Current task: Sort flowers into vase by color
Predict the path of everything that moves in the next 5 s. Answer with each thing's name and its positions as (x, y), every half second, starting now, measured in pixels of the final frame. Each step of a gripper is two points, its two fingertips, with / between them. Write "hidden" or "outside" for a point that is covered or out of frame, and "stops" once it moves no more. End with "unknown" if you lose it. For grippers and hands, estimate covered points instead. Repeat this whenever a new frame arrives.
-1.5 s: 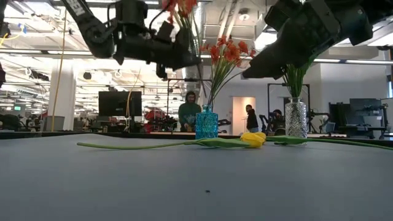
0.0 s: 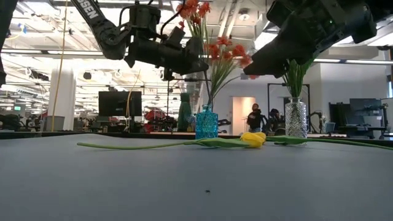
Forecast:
orange flower sprig: (196, 34) (196, 34) (195, 34) (196, 39) (198, 49) (201, 58) stops
yellow tulip: (305, 141) (305, 141) (305, 141) (305, 141) (305, 141) (305, 141) (305, 141) (305, 141) (305, 141) (289, 131) (259, 27)
robot's left gripper: (208, 68)/(208, 68) (206, 68)/(206, 68) (204, 68)/(204, 68) (208, 83)/(208, 83) (209, 88)/(211, 87) (198, 92)/(205, 89) (163, 106)/(166, 101) (142, 99)/(141, 89) (172, 69)/(168, 52) (192, 46)/(189, 28) (233, 67)/(233, 48)
robot's right gripper: (253, 59)/(245, 73) (254, 62)/(246, 75) (253, 64)/(245, 76) (253, 63)/(246, 76) (255, 65)/(248, 78) (264, 78)/(256, 89) (306, 129)/(307, 131) (307, 127)/(312, 125) (322, 148)/(328, 142) (323, 140)/(324, 139) (273, 53)/(273, 54)

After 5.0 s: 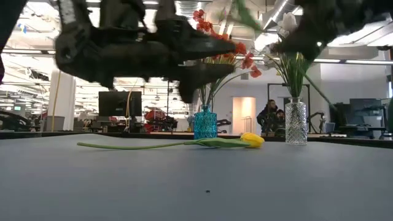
yellow tulip: (259, 27) (252, 19) (244, 11) (237, 2) hidden (188, 11) (215, 19) (210, 23) (207, 26) (206, 28) (196, 35)
robot's left gripper: (233, 67)/(233, 48) (277, 56)/(285, 40) (276, 40)/(280, 32) (271, 29)/(271, 29) (209, 20)/(209, 20) (214, 53)/(214, 53) (222, 63)/(222, 63) (216, 61)/(216, 61) (213, 65)/(213, 65) (212, 68)/(212, 68) (205, 73)/(205, 73)
robot's right gripper: (273, 53)/(273, 54) (252, 18)/(252, 20) (250, 24)/(250, 25) (253, 21)/(250, 31) (273, 28)/(267, 42) (267, 48)/(262, 59) (270, 51)/(266, 63) (270, 56)/(266, 66) (270, 55)/(266, 66) (271, 54)/(266, 66) (275, 49)/(269, 62)

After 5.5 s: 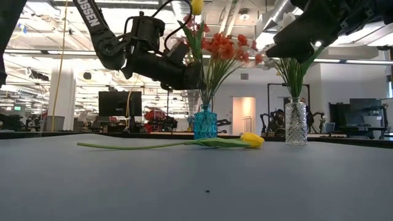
yellow tulip: (196, 48) (197, 54) (198, 60) (198, 63) (195, 62) stops
yellow tulip: (198, 143) (198, 143) (198, 143) (198, 143) (198, 143) (198, 143) (198, 143) (196, 133) (183, 84) (169, 36) (176, 15)
robot's left gripper: (206, 88)/(206, 88) (204, 94)/(204, 94) (203, 96)/(207, 95) (192, 95)/(195, 94) (169, 82)/(168, 77) (151, 90)/(146, 84) (176, 123)/(178, 120) (179, 155)/(181, 157) (193, 111)/(193, 111) (178, 17)/(178, 17) outside
robot's right gripper: (274, 42)/(268, 56) (274, 41)/(268, 55) (279, 38)/(271, 53) (279, 39)/(271, 54) (280, 41)/(272, 56) (281, 43)/(273, 57) (277, 45)/(270, 58) (276, 47)/(270, 60) (294, 49)/(284, 64) (318, 63)/(304, 75) (247, 27)/(240, 42)

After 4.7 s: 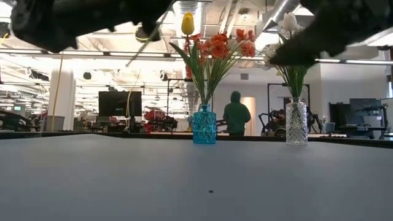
yellow tulip: (163, 16) (184, 15) (205, 14) (218, 13) (242, 9) (256, 14) (258, 18) (254, 18) (246, 20) (237, 21) (217, 26)
orange flower sprig: (223, 63) (223, 63) (223, 63) (223, 63) (223, 63) (223, 63) (223, 63) (223, 63) (223, 63) (220, 63) (216, 63)
robot's left gripper: outside outside outside outside outside (190, 36)/(190, 26) (162, 77)/(163, 75) (164, 99)/(166, 97) (174, 94)/(175, 91) (171, 96)/(171, 93) (172, 99)/(173, 95)
robot's right gripper: (279, 53)/(272, 64) (237, 23)/(232, 38) outside/(210, 15) (214, 7)/(214, 8) (233, 12)/(233, 13) (253, 32)/(253, 32) (249, 53)/(250, 53) (236, 63)/(237, 63) (234, 67)/(234, 67) (220, 68)/(220, 68) (210, 70)/(210, 70)

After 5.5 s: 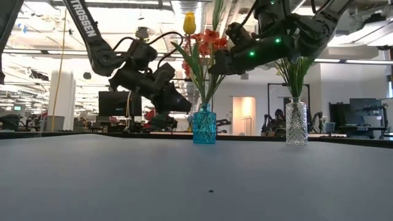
orange flower sprig: (197, 66) (195, 68) (187, 66) (188, 67) (187, 67) stops
yellow tulip: (194, 62) (200, 62) (194, 63) (192, 67) (197, 66) (203, 63) stops
yellow tulip: (217, 27) (207, 48) (196, 52) (202, 57) (204, 60) stops
robot's left gripper: (190, 111)/(191, 107) (191, 109)/(193, 106) (191, 109)/(193, 107) (190, 111)/(192, 109) (191, 110)/(192, 108) (190, 111)/(191, 108) (164, 93)/(165, 88) (149, 34)/(142, 26) (123, 32)/(116, 24) (115, 47)/(111, 39) (115, 57)/(112, 49)
robot's right gripper: (210, 72)/(210, 72) (204, 86)/(204, 86) (195, 93)/(196, 93) (195, 94)/(198, 94) (201, 84)/(206, 85) (212, 92)/(216, 92) (234, 82)/(237, 83) (254, 40)/(253, 46) (277, 54)/(276, 56) (289, 69)/(289, 70) (292, 85)/(292, 86)

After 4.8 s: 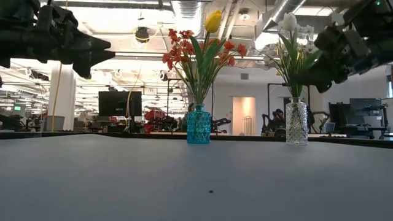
robot's left gripper: (115, 54)/(111, 46) (114, 64)/(110, 55) (115, 65)/(112, 56) (114, 66)/(112, 57) (113, 72)/(111, 64) (112, 81)/(112, 74) (113, 70)/(113, 64) (110, 57)/(110, 50) (110, 66)/(110, 61) (110, 69)/(110, 64) (110, 69)/(110, 64)
robot's right gripper: (291, 80)/(291, 81) (293, 92)/(293, 92) (296, 89)/(296, 89) (297, 98)/(296, 98) (297, 101)/(297, 101) stops

